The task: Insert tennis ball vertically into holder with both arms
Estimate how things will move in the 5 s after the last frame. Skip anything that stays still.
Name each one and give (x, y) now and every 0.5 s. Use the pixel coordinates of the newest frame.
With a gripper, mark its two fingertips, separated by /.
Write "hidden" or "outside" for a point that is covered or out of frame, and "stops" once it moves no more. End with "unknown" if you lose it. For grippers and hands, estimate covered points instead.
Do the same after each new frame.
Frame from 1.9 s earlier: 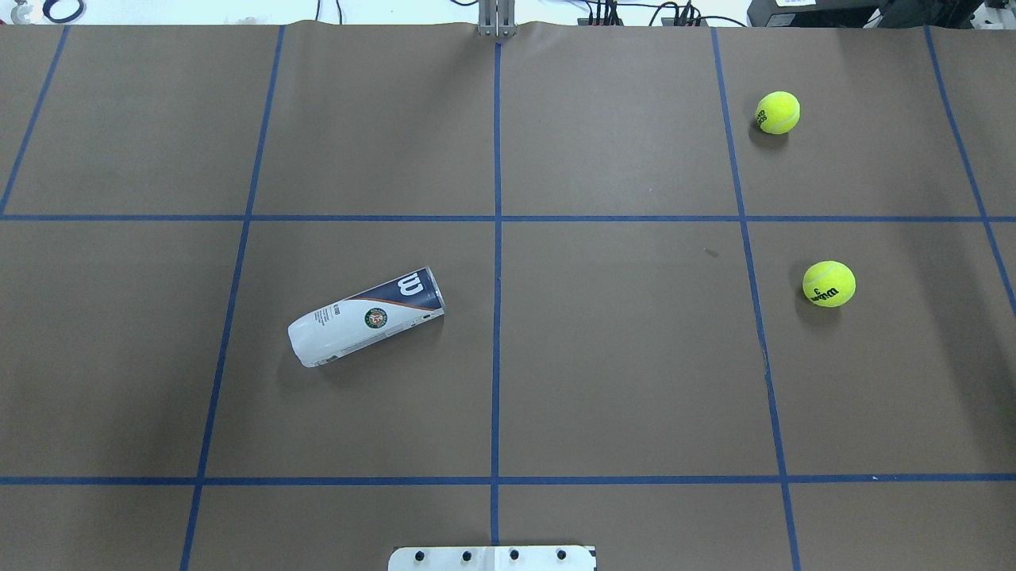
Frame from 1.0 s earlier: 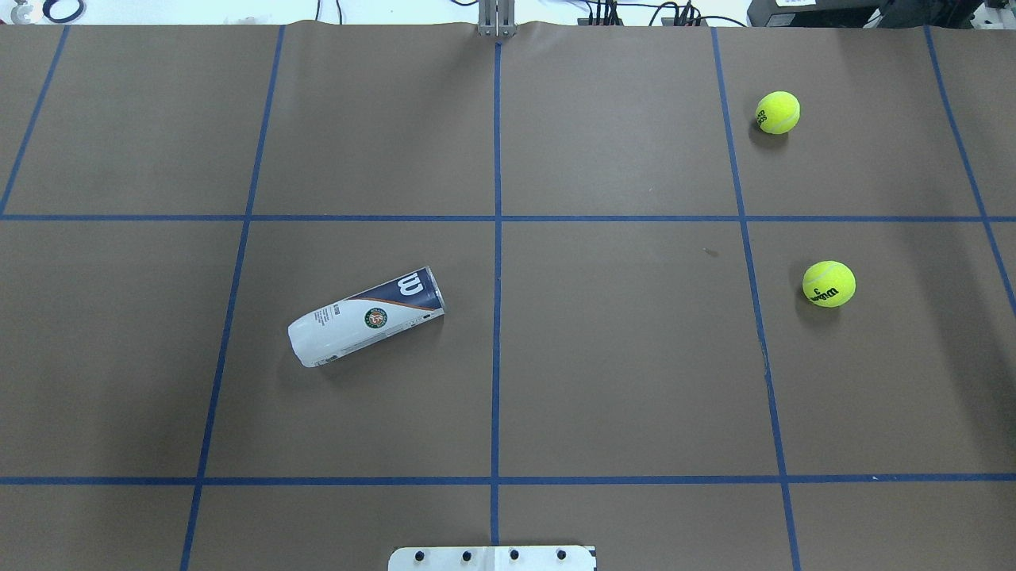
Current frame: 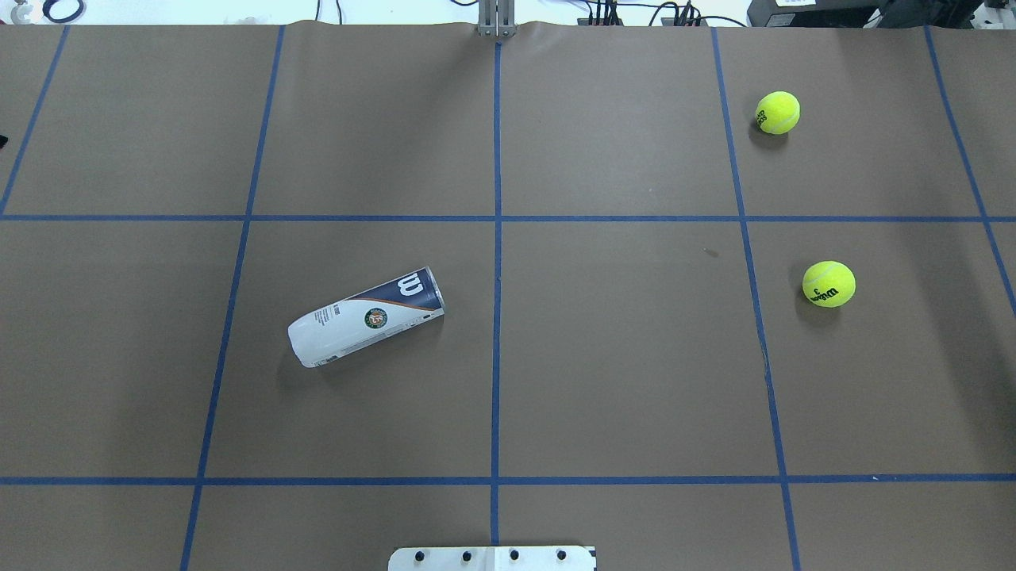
robot's left gripper: outside/(3, 147) (146, 128)/(159, 184) (289, 157)/(309, 212) (377, 206)/(401, 262) (423, 234)/(448, 286) (424, 241)/(449, 291) (421, 249)/(445, 298) (421, 254)/(444, 302) (421, 259)/(444, 307) (422, 267)/(445, 315) (425, 268)/(447, 316)

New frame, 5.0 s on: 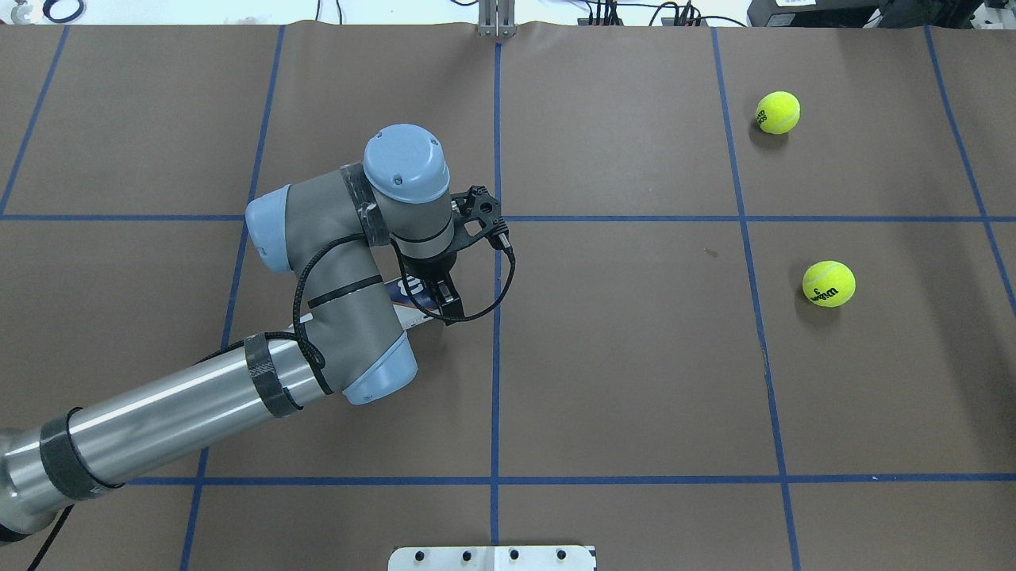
clear tennis ball can: (367, 322) (367, 321) (366, 315) (363, 275) (377, 224) (414, 185) (440, 175) (442, 182) (445, 188) (442, 206) (450, 219)
robot's left gripper: (425, 268)/(447, 316) (425, 269)/(447, 316) (430, 267)/(449, 307) (429, 221)/(450, 262) (433, 141)/(457, 189) (457, 106)/(488, 152) (459, 83)/(490, 128) (442, 100)/(471, 144) (437, 120)/(465, 163) (430, 143)/(456, 185) (440, 156)/(466, 199)

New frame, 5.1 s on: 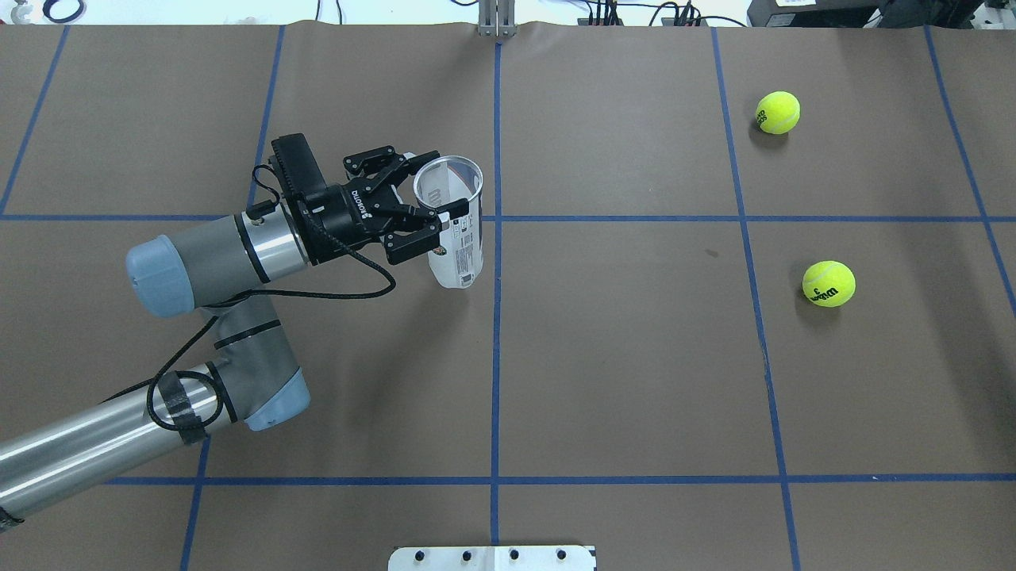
clear tennis ball can: (452, 222) (454, 232) (456, 238) (456, 238) (457, 241) (460, 247) (457, 251) (448, 261) stops
robot's left gripper: (442, 161)/(468, 204) (444, 177)/(470, 219) (443, 179)/(469, 220) (444, 178)/(470, 221) (446, 180)/(472, 223) (448, 189)/(475, 232) (448, 191)/(474, 233) (442, 188)/(473, 239) (444, 186)/(476, 238) (438, 171)/(470, 226) (362, 174)/(392, 232)

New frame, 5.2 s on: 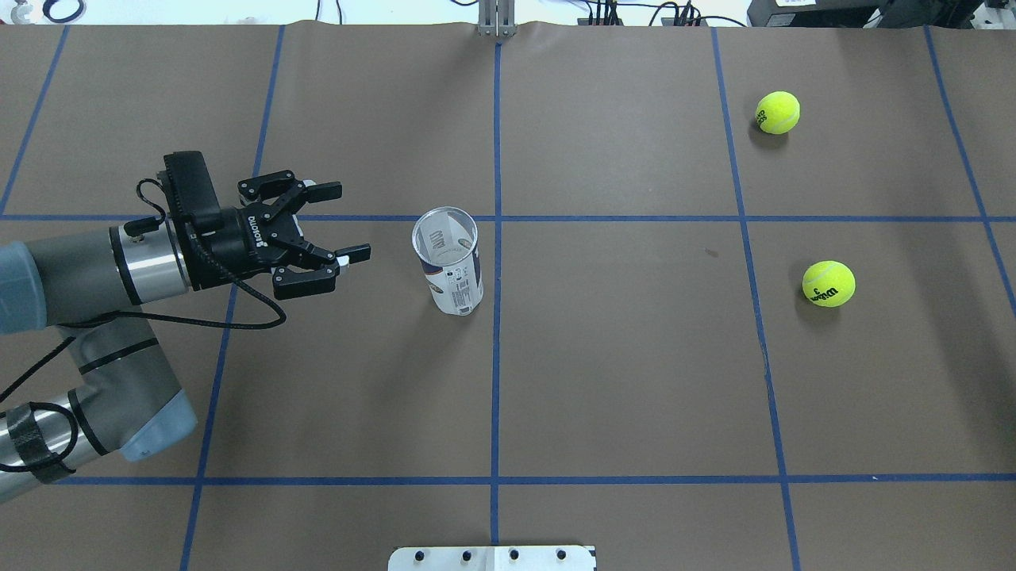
yellow tennis ball: (829, 284) (829, 284) (829, 284) (829, 284) (829, 284) (829, 284) (829, 284) (827, 283) (823, 273) (818, 238) (807, 211)
robot's left gripper: (344, 193)/(371, 249) (343, 225)/(368, 277) (349, 238)/(374, 288) (349, 240)/(374, 289) (349, 241)/(374, 290) (348, 241)/(372, 290) (347, 241)/(371, 290) (345, 242)/(369, 292) (344, 242)/(368, 292) (346, 243)/(370, 292) (373, 259)/(397, 307)
robot's right gripper: outside outside outside (923, 217)/(975, 219) (839, 242)/(892, 240) (812, 265)/(864, 258) (809, 279)/(860, 271) (801, 290)/(852, 281) (795, 285)/(833, 277) (791, 249)/(828, 241) (780, 214)/(817, 208)

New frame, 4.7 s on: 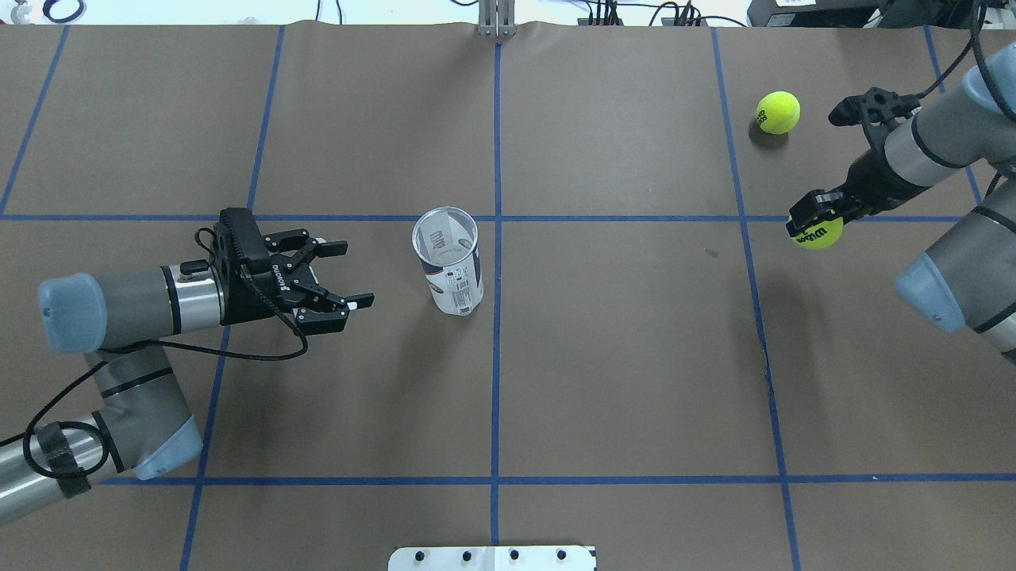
yellow tennis ball: (816, 225) (801, 202) (787, 185) (780, 179) (776, 176) (776, 176) (774, 176) (770, 176) (759, 175) (716, 173) (676, 178)
robot's left gripper: (349, 249)/(374, 297) (388, 265)/(412, 312) (403, 265)/(427, 313) (415, 269)/(439, 317) (422, 266)/(444, 316) (431, 263)/(454, 313) (437, 259)/(461, 308) (442, 257)/(466, 305) stops
robot's right gripper: (789, 233)/(826, 227) (775, 205)/(811, 200) (761, 191)/(797, 186) (754, 185)/(790, 180) (751, 183)/(787, 177) (750, 182)/(786, 177) (748, 182)/(784, 176) (746, 183)/(781, 177) (733, 181)/(768, 178) (688, 177)/(725, 178) (647, 179)/(686, 182)

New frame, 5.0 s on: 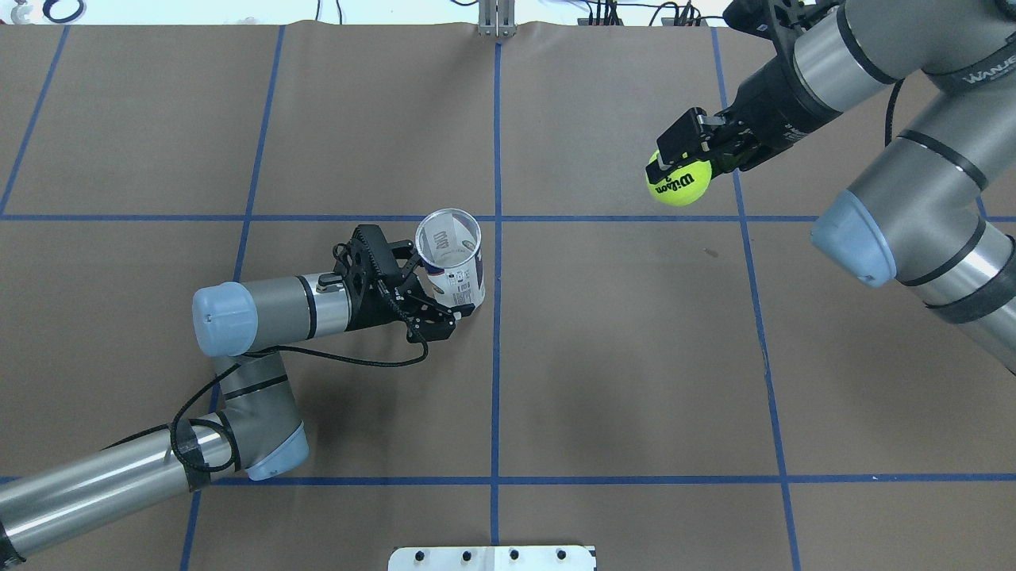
yellow tennis ball: (678, 178) (659, 181) (648, 181) (620, 186) (553, 193) (491, 189) (462, 191) (456, 203) (463, 209) (469, 217) (463, 224)
robot's right gripper: (649, 179)/(688, 181) (631, 183)/(671, 186) (619, 183)/(660, 186) (598, 186)/(639, 189) (525, 199)/(570, 201) (456, 186)/(506, 190) (431, 192)/(481, 196) (426, 204)/(476, 206) (431, 208)/(481, 211) (441, 215)/(490, 217) (433, 224)/(482, 225)

